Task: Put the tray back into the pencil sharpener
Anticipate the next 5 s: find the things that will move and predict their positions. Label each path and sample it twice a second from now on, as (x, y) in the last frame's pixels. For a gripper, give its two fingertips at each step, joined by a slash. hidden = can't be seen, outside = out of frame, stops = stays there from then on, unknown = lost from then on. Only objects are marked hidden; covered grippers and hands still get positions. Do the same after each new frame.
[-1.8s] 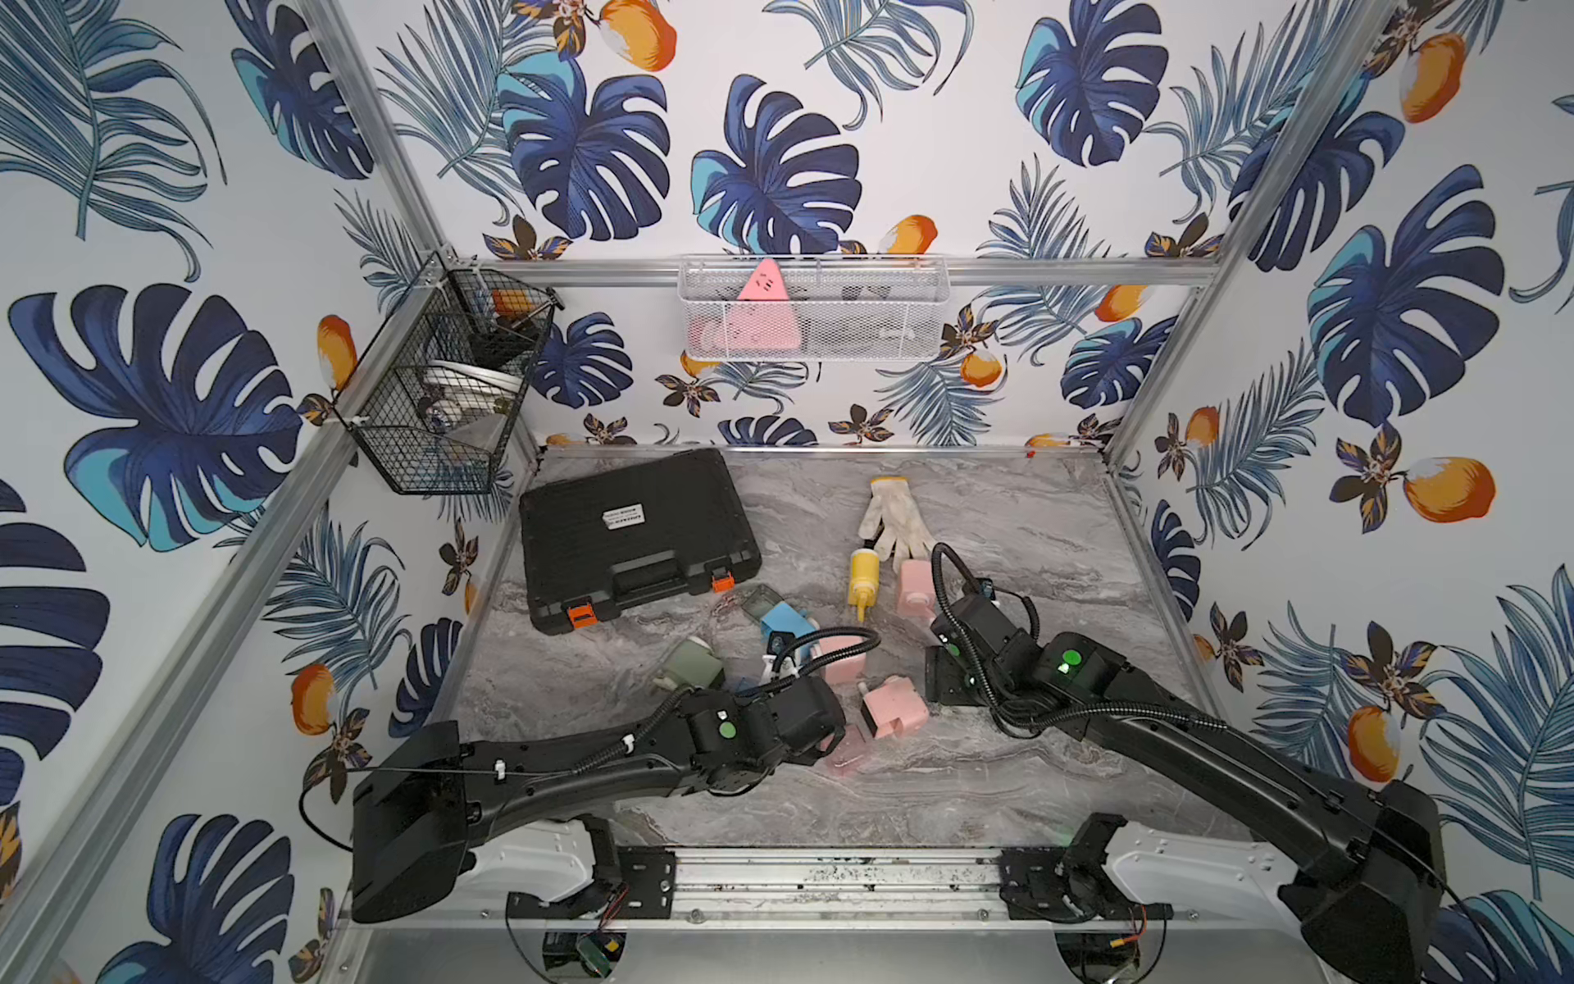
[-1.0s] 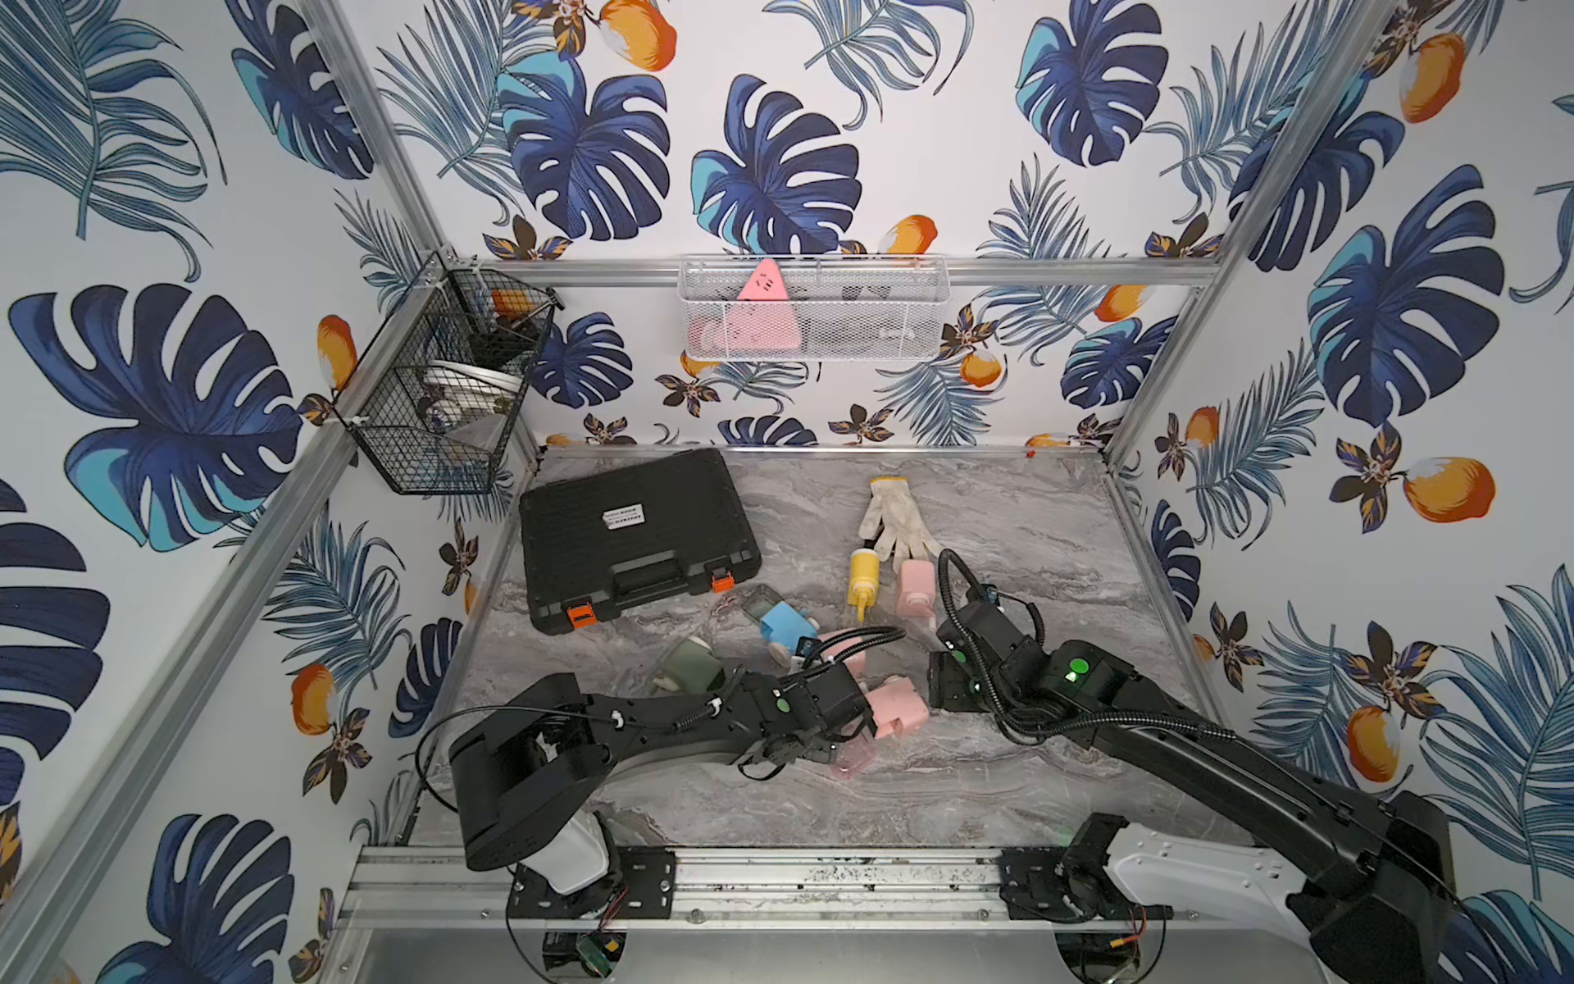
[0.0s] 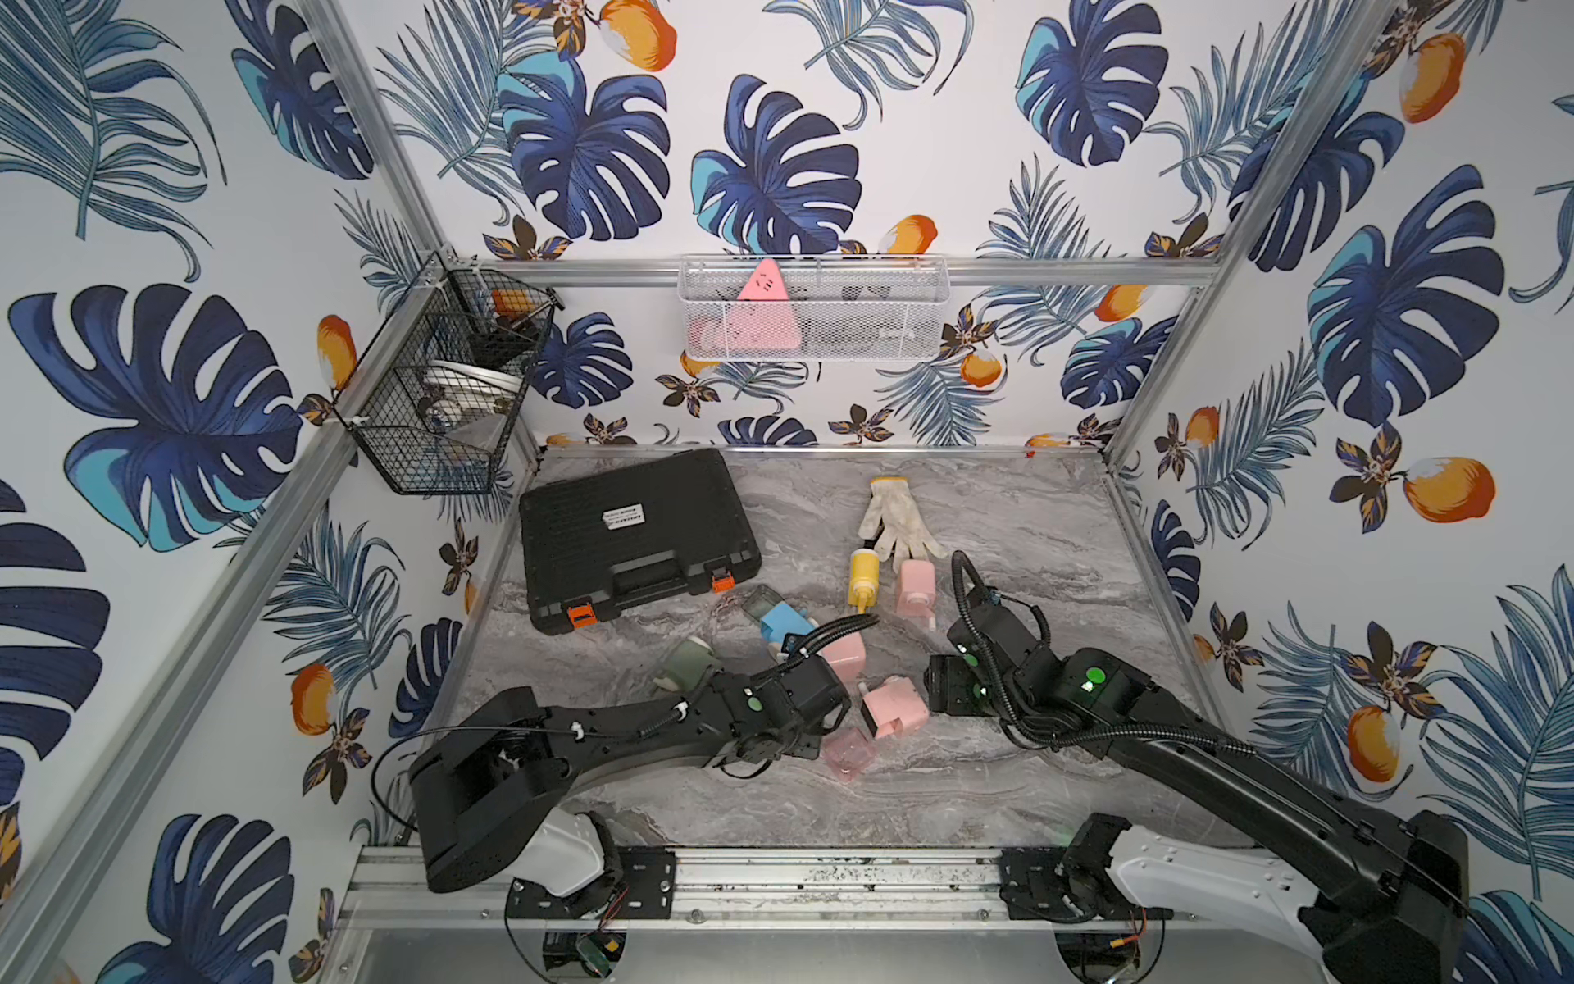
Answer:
clear pink tray: hidden (807, 713) (817, 705) (821, 703) (822, 703) (826, 715) (814, 753) (795, 786) stops
robot's left gripper: (780, 720)/(814, 726) (789, 717)/(814, 710) (812, 717)/(825, 700) (818, 716)/(828, 699) (822, 716)/(829, 697) (804, 707)/(822, 676) (710, 665)/(757, 641) (620, 675)/(674, 645) (614, 693)/(669, 664) (617, 694)/(672, 666) (658, 672)/(711, 657)
robot's right gripper: (926, 677)/(977, 678) (860, 676)/(890, 662) (837, 715)/(857, 683) (818, 704)/(829, 684) (815, 693)/(816, 691) (830, 693)/(831, 692) (821, 745)/(823, 744) (819, 781)/(821, 780) (810, 783)/(816, 781) (811, 783)/(825, 779) (860, 730)/(888, 728)

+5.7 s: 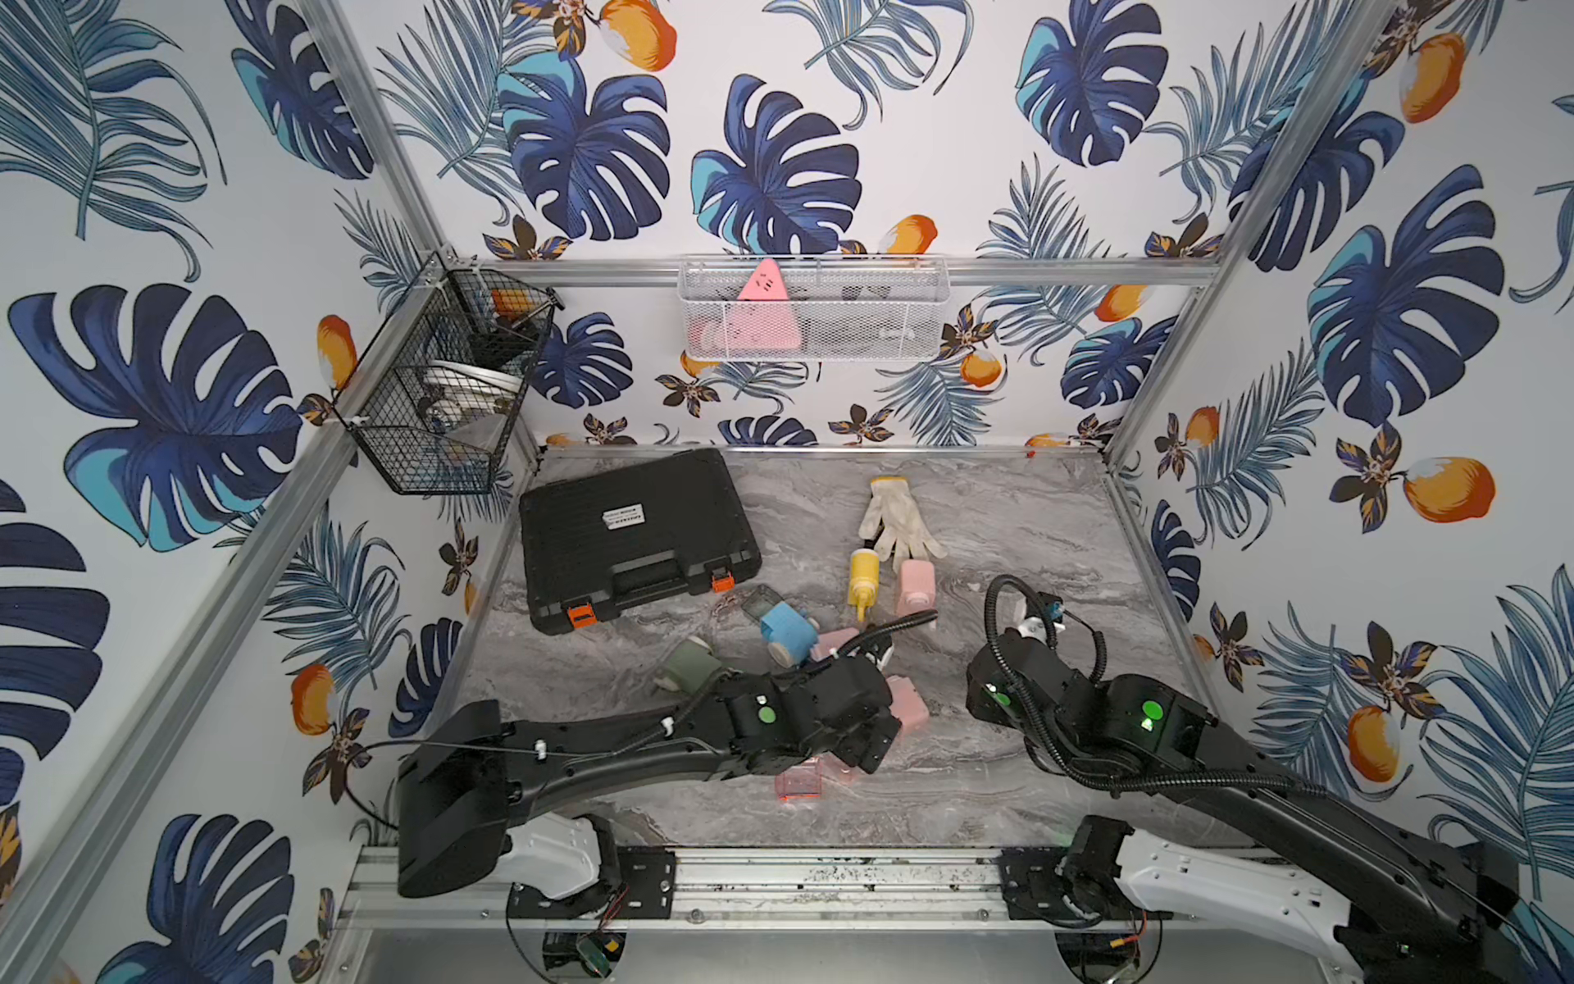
pink pencil sharpener: (895, 708) hidden hidden hidden (898, 704) (901, 702) (907, 701) (901, 697) (886, 690) (871, 683) (869, 695)
robot's left gripper: (834, 685)/(889, 726) (844, 692)/(891, 737) (839, 702)/(879, 730) (849, 699)/(881, 716) (854, 694)/(878, 703) (865, 697)/(881, 703) (876, 695)/(883, 698) (882, 695)/(886, 696) (861, 694)/(864, 695) (838, 686)/(841, 686) (845, 703)/(847, 704)
robot's right gripper: (969, 669)/(1004, 678) (983, 676)/(1019, 685) (985, 675)/(1019, 685) (984, 674)/(1019, 684) (984, 674)/(1019, 684) (980, 676)/(1015, 685) (981, 676)/(1015, 685) (982, 672)/(1016, 681) (979, 648)/(1024, 647) (926, 670)/(962, 628) (905, 737)/(913, 666)

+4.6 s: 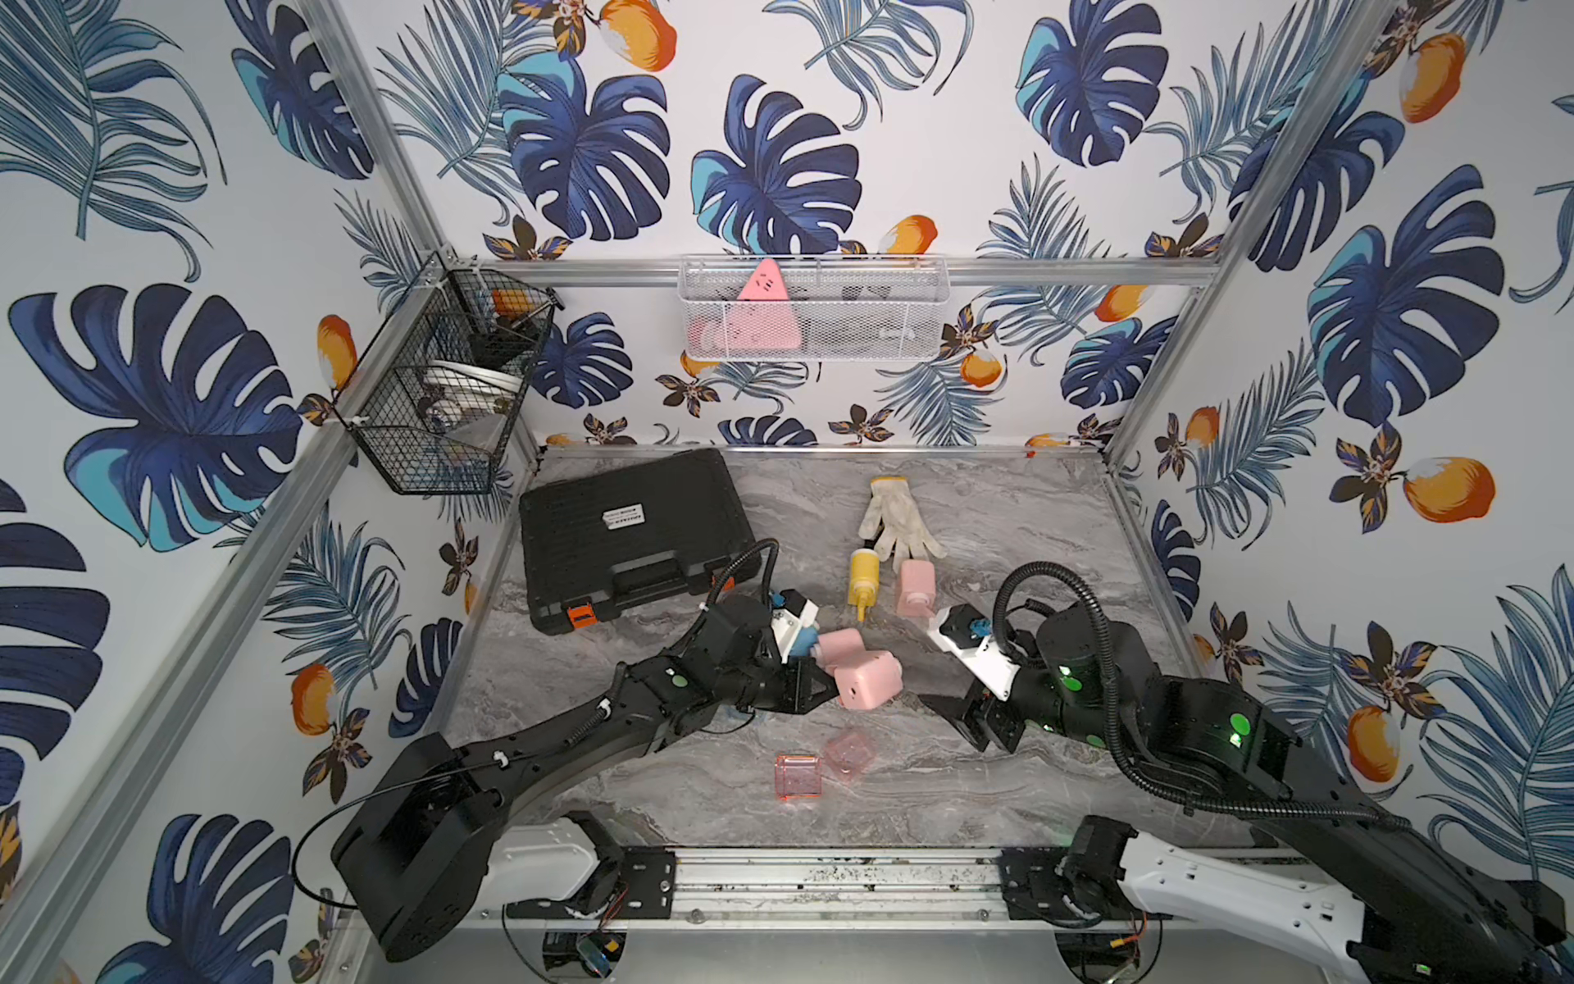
pink pencil sharpener: (868, 681) (870, 698) (875, 713) (885, 723) (895, 728) (905, 733) (858, 799) (851, 772) (841, 770) stops
robot's left gripper: (838, 688)/(840, 688) (847, 705)/(849, 706) (859, 720)/(861, 720) (863, 730)/(865, 730) (858, 725)/(871, 729) (782, 684)/(817, 688) (702, 713)/(736, 702) (705, 731)/(735, 722) (755, 756)/(764, 753) (769, 773)/(773, 772) (772, 778)/(774, 777)
robot's right gripper: (921, 695)/(951, 641) (903, 741)/(907, 670) (896, 746)/(888, 682) (891, 746)/(881, 698) (893, 749)/(883, 702) (910, 760)/(906, 713) (869, 825)/(862, 780) (856, 799)/(854, 757) (848, 793)/(844, 752) (839, 798)/(835, 756) (835, 797)/(832, 756)

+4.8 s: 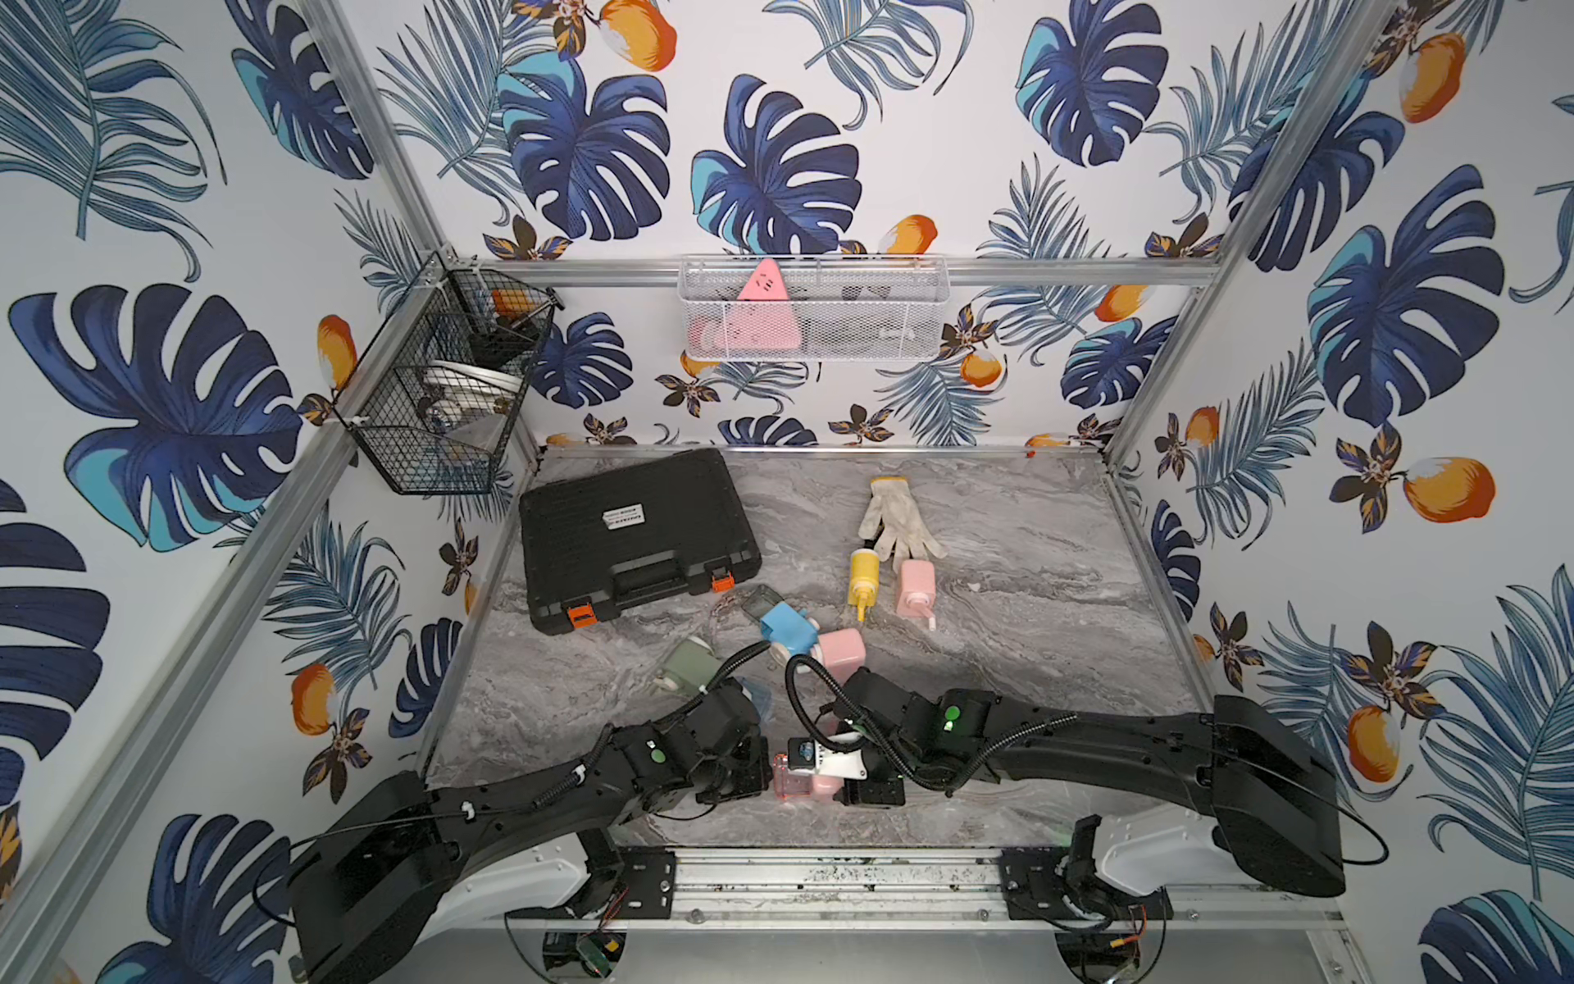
robot's left gripper: (770, 775)/(773, 774) (772, 779)/(774, 778) (749, 768)/(760, 766) (762, 773)/(780, 769) (773, 773)/(778, 772) (775, 772)/(782, 772) (773, 759)/(788, 758) (760, 773)/(765, 772) (785, 782)/(788, 782) (792, 782)/(795, 781) (721, 746)/(731, 742)

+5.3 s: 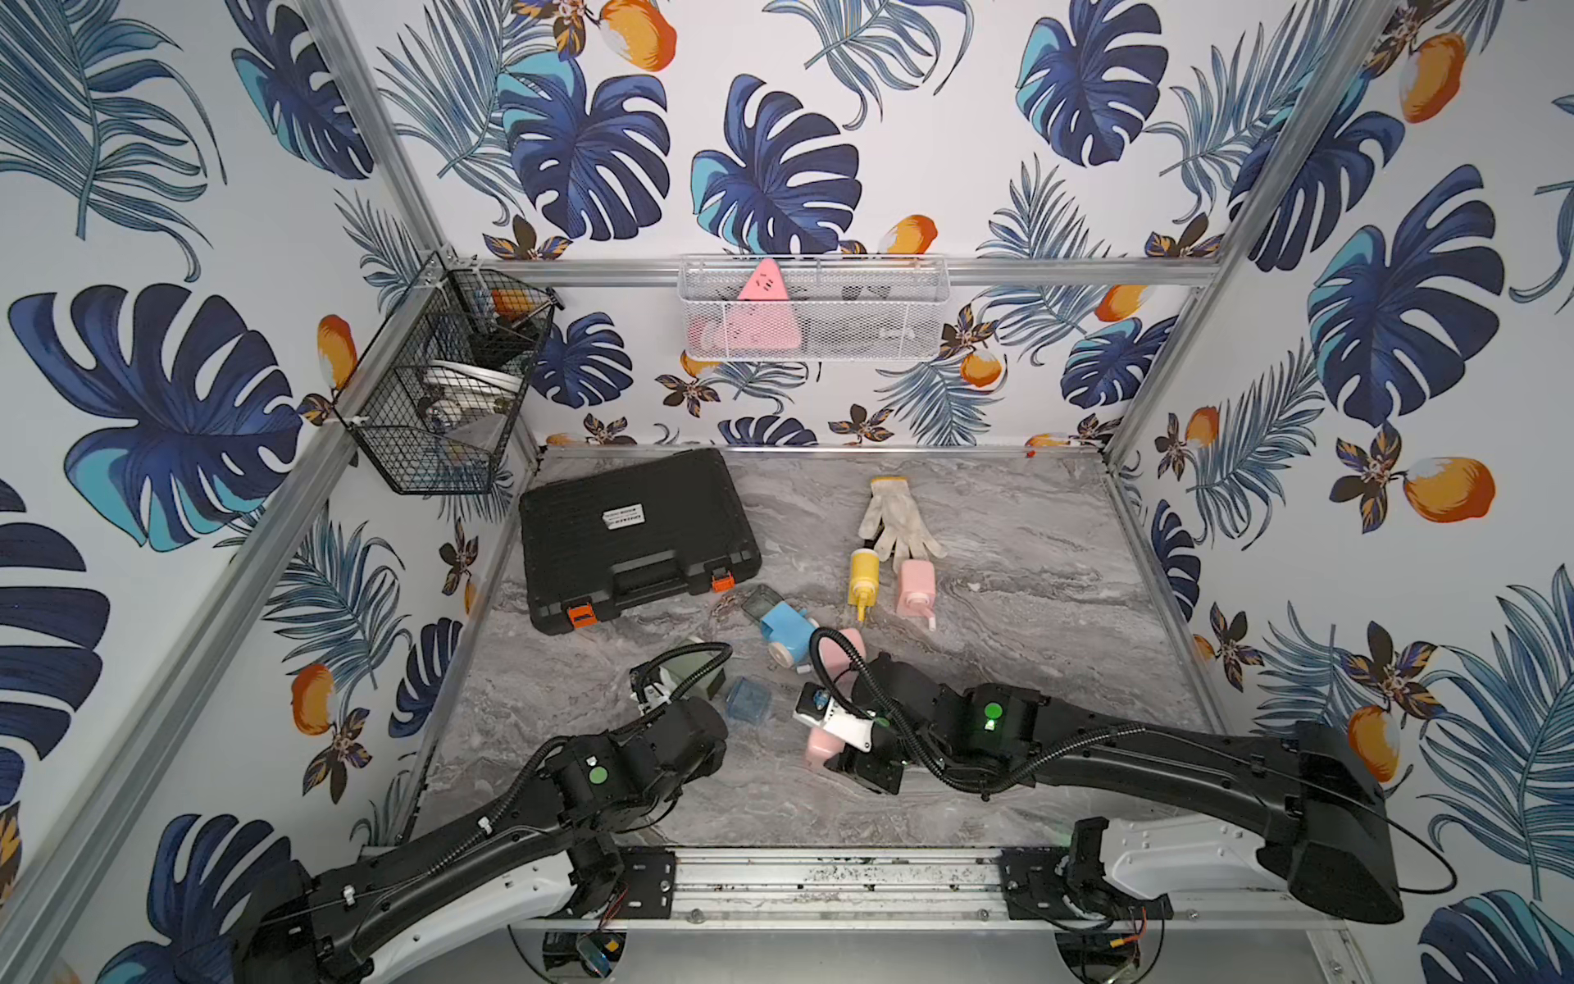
pink pencil sharpener: (829, 736) (920, 647) (974, 608) (980, 595) (974, 589) (974, 586) hidden hidden (974, 585) stops
robot's left gripper: (697, 739)/(706, 735) (704, 730)/(712, 726) (715, 722)/(724, 718) (714, 722)/(724, 717) (713, 723)/(725, 718) (713, 722)/(727, 716) (714, 719)/(729, 713) (727, 714)/(745, 709) (747, 694)/(771, 693) (739, 704)/(762, 700) (735, 713)/(758, 708)
robot's right gripper: (827, 765)/(839, 724) (905, 626)/(944, 618) (982, 582)/(1017, 590) (964, 580)/(997, 586) (958, 576)/(990, 581) (956, 582)/(995, 587) (958, 557)/(1001, 563) (896, 625)/(940, 617) (876, 716)/(922, 706) (837, 746)/(891, 728) (826, 745)/(876, 727)

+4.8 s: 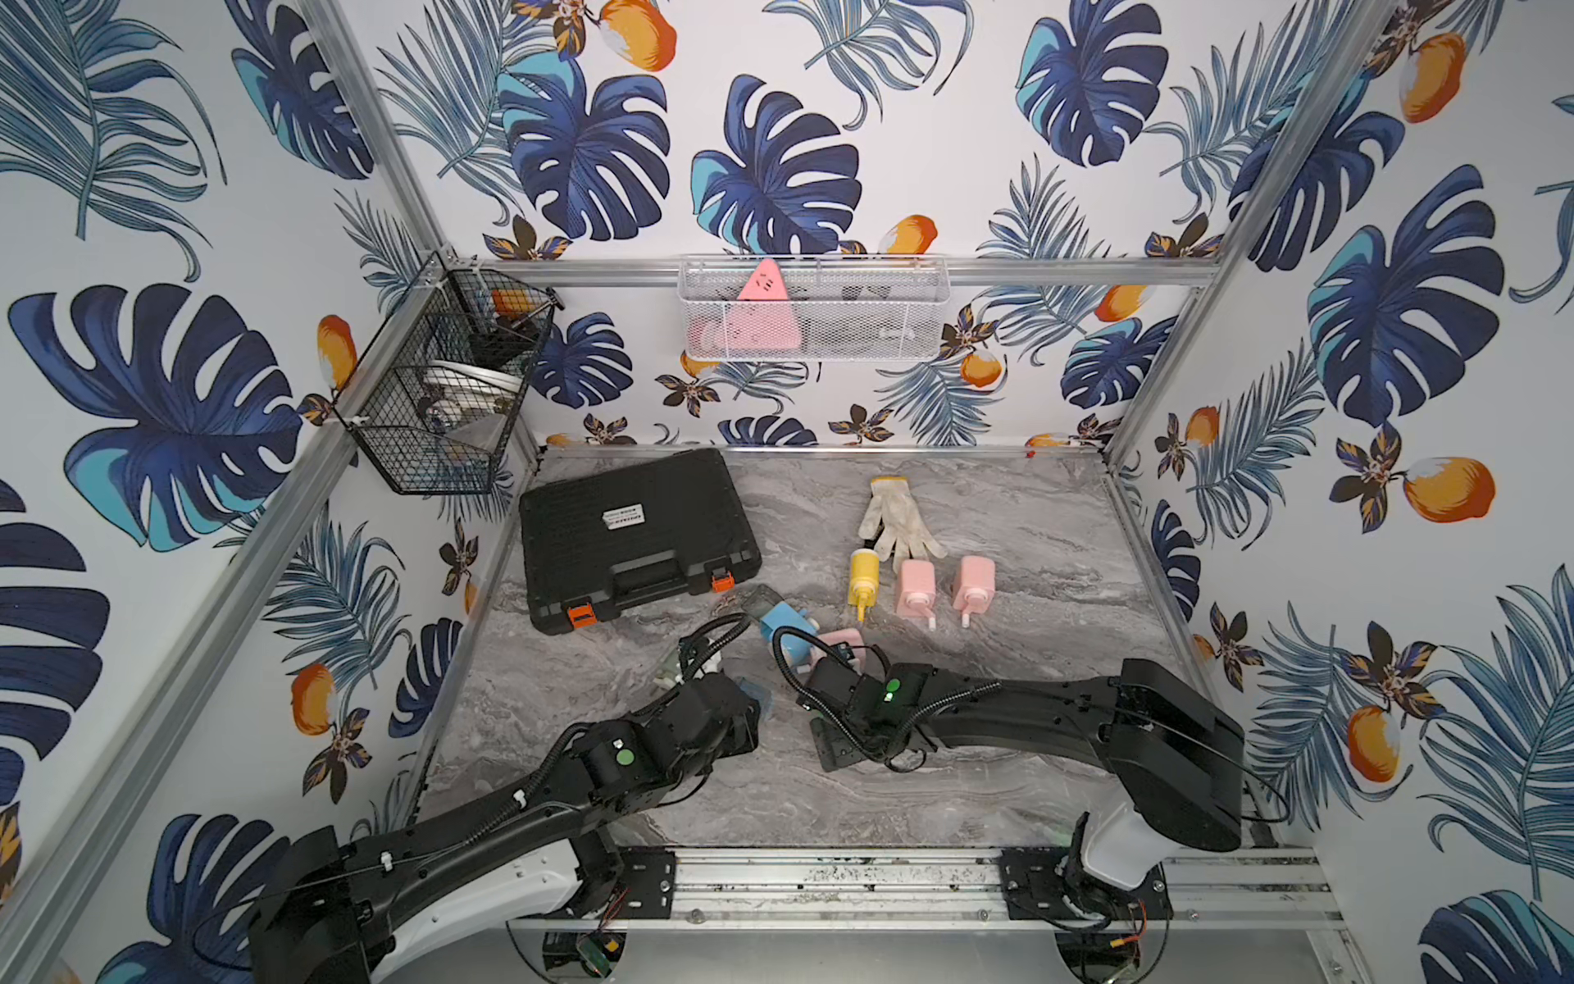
robot's left gripper: (736, 710)/(759, 705) (736, 714)/(758, 709) (745, 715)/(772, 708) (769, 727)/(802, 715) (816, 717)/(836, 697) (842, 692)/(843, 671) (844, 677)/(842, 665) (846, 673)/(846, 670) (855, 682)/(856, 680) (863, 757)/(866, 757) (861, 763)/(876, 767)
robot's right gripper: (826, 745)/(878, 727) (825, 744)/(872, 727) (830, 742)/(867, 728) (828, 725)/(864, 708) (818, 721)/(848, 694) (820, 720)/(845, 690) (829, 718)/(853, 687) (821, 721)/(853, 683) (858, 685)/(908, 655) (904, 659)/(967, 651) (932, 664)/(996, 659)

